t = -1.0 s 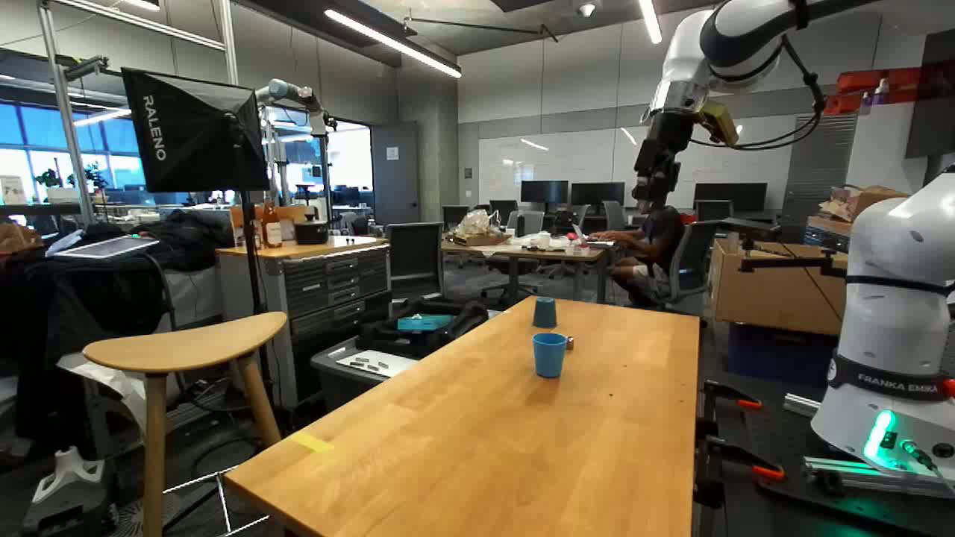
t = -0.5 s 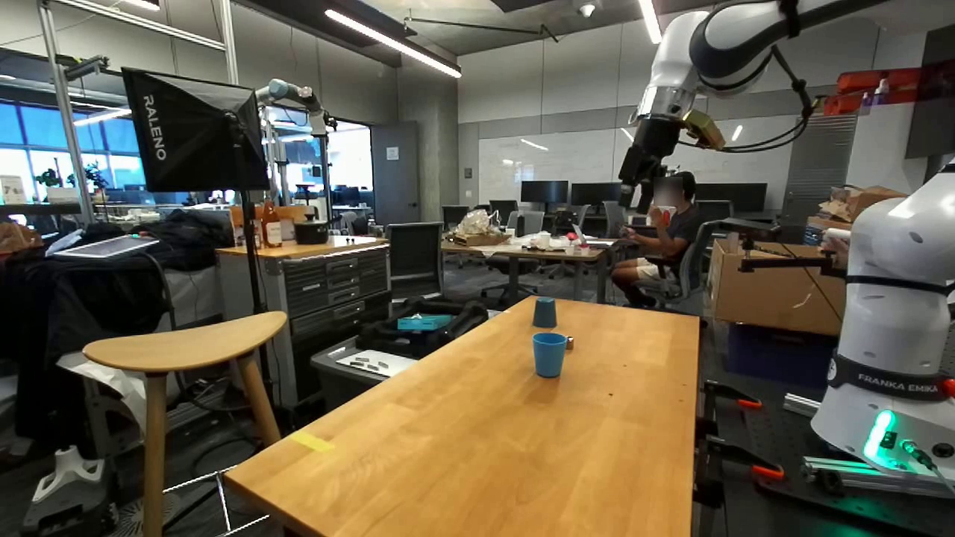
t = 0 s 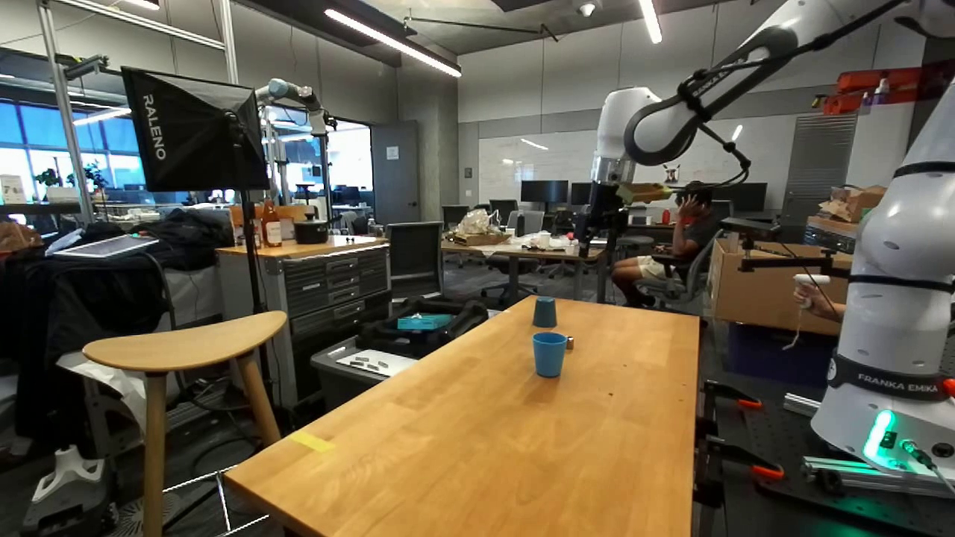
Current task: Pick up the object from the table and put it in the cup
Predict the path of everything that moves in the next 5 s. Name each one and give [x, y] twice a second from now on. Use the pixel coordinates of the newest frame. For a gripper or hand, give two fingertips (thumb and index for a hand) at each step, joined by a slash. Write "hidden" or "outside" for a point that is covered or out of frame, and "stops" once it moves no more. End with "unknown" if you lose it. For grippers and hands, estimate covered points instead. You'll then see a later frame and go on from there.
small dark object: [569, 343] [569, 343] [569, 343] [569, 343] [569, 343] [568, 342] [558, 323] [553, 317] hidden hidden hidden
human hand: [803, 285]/[794, 292] [800, 307]/[791, 314] [804, 320]/[795, 329] [804, 328]/[795, 335] [807, 318]/[798, 325] [810, 307]/[801, 314] [821, 278]/[814, 284] [815, 281]/[805, 292] [802, 293]/[792, 303] [804, 285]/[795, 294] [821, 257]/[812, 264]
gripper: [608, 251]/[584, 257] [604, 296]/[579, 307] [593, 321]/[567, 331] [590, 333]/[563, 342] [584, 340]/[563, 347] [574, 344]/[564, 347] [561, 323]/[553, 325] [557, 319]/[548, 321] [557, 329]/[548, 331] [558, 341]/[543, 346] [542, 321]/[541, 321]

